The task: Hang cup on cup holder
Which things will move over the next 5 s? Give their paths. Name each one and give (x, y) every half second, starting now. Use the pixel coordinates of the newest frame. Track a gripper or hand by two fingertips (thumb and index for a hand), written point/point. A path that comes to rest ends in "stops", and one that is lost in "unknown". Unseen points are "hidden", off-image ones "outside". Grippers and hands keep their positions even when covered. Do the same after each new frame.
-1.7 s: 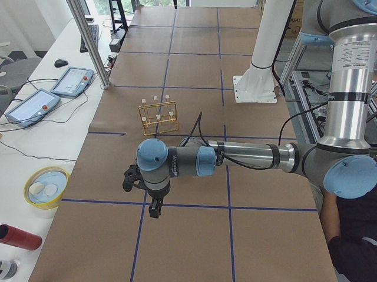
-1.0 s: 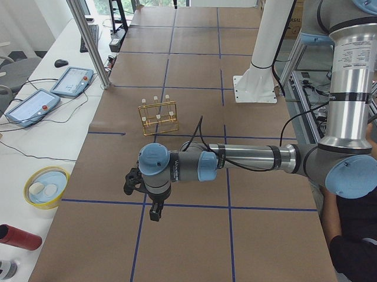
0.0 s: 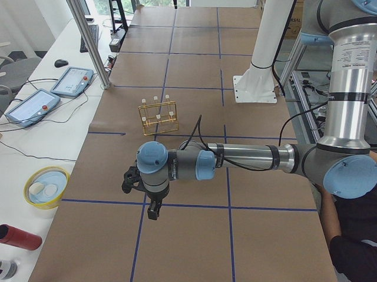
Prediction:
robot's left gripper: (157, 215)/(164, 193) (154, 211)/(162, 189) (144, 196)/(155, 176) (139, 185)/(149, 166) (138, 163)/(147, 145) (136, 143)/(144, 126) (145, 138)/(150, 122) (159, 148)/(162, 131) (168, 158)/(169, 142) (175, 161)/(176, 147) (176, 162)/(178, 148)

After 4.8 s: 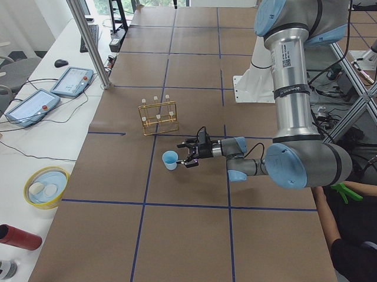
light blue cup: (170, 160) (170, 161) (169, 161) (168, 161) (168, 162) (167, 162) (167, 162) (166, 158) (164, 151) (163, 144) (163, 137)
robot's left gripper: (176, 162)/(177, 147) (176, 163)/(177, 148) (175, 164)/(175, 149) (169, 170)/(169, 156) (167, 172)/(167, 157) (167, 172)/(166, 158) (164, 172)/(164, 158) (163, 172)/(163, 159) (160, 164)/(161, 154) (158, 149)/(161, 141) (158, 140)/(162, 137)

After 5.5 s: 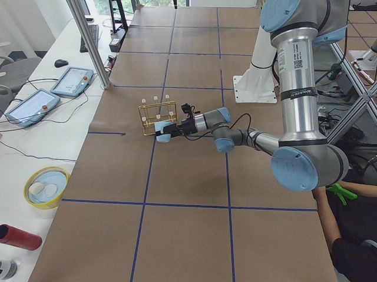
light blue cup: (163, 132) (163, 126) (162, 120) (165, 115) (168, 110) (170, 111) (171, 111) (170, 111) (170, 112) stops
human hand on the left: outside outside (330, 182)/(321, 183) (328, 180)/(320, 181) (325, 178)/(318, 179) (321, 177)/(314, 177) (318, 177)/(312, 177) stops
human hand on the right: outside outside outside outside (326, 179)/(324, 175) (323, 179)/(321, 175) (321, 179)/(318, 175) stops
robot's left gripper: (156, 135)/(159, 137) (153, 126)/(156, 134) (155, 116)/(156, 128) (157, 107)/(158, 121) (163, 105)/(164, 118) (165, 106)/(166, 118) (164, 105)/(165, 117) (164, 105)/(165, 117) (164, 107)/(164, 119) stops

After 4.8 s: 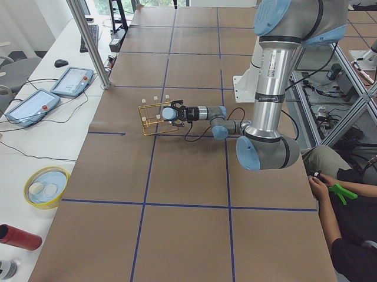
human hand on the right: (320, 179)/(316, 174) (320, 180)/(315, 175) (321, 179)/(317, 174) (325, 177)/(323, 169) (330, 178)/(330, 167) outside outside outside outside outside outside
robot's left gripper: (163, 108)/(164, 120) (164, 107)/(164, 121) (165, 105)/(165, 121) (167, 104)/(167, 122) (169, 111)/(169, 124) (169, 122)/(174, 122) (173, 120)/(180, 112) (171, 121)/(181, 110) (159, 144)/(173, 133) (138, 174)/(155, 162) (138, 204)/(153, 184)

